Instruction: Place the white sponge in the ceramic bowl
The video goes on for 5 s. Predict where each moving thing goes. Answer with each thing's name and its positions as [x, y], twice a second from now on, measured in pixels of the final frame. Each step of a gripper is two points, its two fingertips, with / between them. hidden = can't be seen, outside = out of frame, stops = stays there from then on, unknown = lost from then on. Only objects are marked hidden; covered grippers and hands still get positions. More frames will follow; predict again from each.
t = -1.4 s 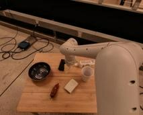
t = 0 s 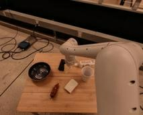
white sponge: [71, 86] [71, 86] [71, 86] [71, 86] [71, 86] [71, 86] [72, 86] [72, 86] [70, 83] [64, 78] [57, 72]
robot's right gripper: [77, 65]/[67, 75] [77, 65]/[67, 75] [76, 67]/[66, 77] [76, 75]/[65, 83] [76, 79]/[65, 87] [76, 81]/[65, 89] [77, 83]/[67, 90] [74, 85]/[70, 88] [72, 86]/[71, 86] [69, 82]/[68, 83] [59, 75]/[58, 75]

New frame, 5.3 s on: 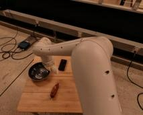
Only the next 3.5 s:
white sponge: [53, 69] [46, 67] [43, 67] [43, 68] [41, 70] [40, 72] stops
robot's right gripper: [53, 71]/[52, 72] [46, 69]/[45, 69] [43, 67]/[41, 73] [43, 64]/[39, 76] [42, 65]/[38, 77] [42, 63]/[38, 75] [47, 58]/[44, 71] [48, 58]/[44, 71]

